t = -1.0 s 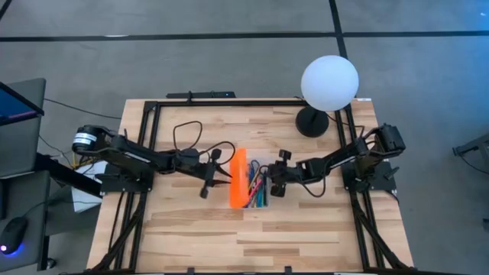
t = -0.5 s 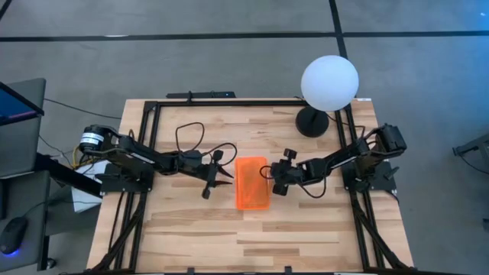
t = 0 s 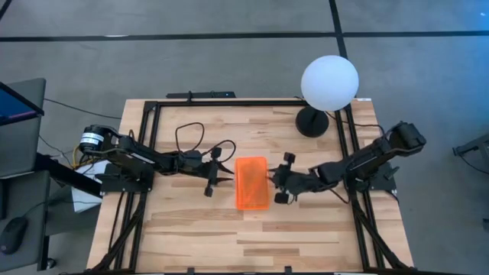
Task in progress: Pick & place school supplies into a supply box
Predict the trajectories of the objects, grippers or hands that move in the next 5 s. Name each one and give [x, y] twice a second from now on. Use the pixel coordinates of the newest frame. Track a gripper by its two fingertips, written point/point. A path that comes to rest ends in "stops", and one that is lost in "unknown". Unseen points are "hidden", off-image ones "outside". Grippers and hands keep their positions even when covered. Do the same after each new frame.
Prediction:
robot's left gripper: [235, 175]/[234, 179] [235, 174]/[234, 179] [234, 174]/[234, 179] [234, 174]/[234, 179] [236, 171]/[235, 176] [208, 152]/[208, 157] [190, 152]/[190, 156] [190, 151]/[191, 156] [191, 152]/[191, 157] [189, 157]/[190, 161] [190, 158]/[190, 163]
robot's right gripper: [267, 174]/[269, 169] [260, 182]/[260, 177] [259, 183]/[259, 178] [258, 184]/[259, 179] [258, 182]/[259, 176] [274, 180]/[273, 174] [290, 162]/[291, 156] [298, 158]/[298, 153] [298, 160]/[298, 155] [306, 162]/[306, 156] [305, 162]/[305, 157]

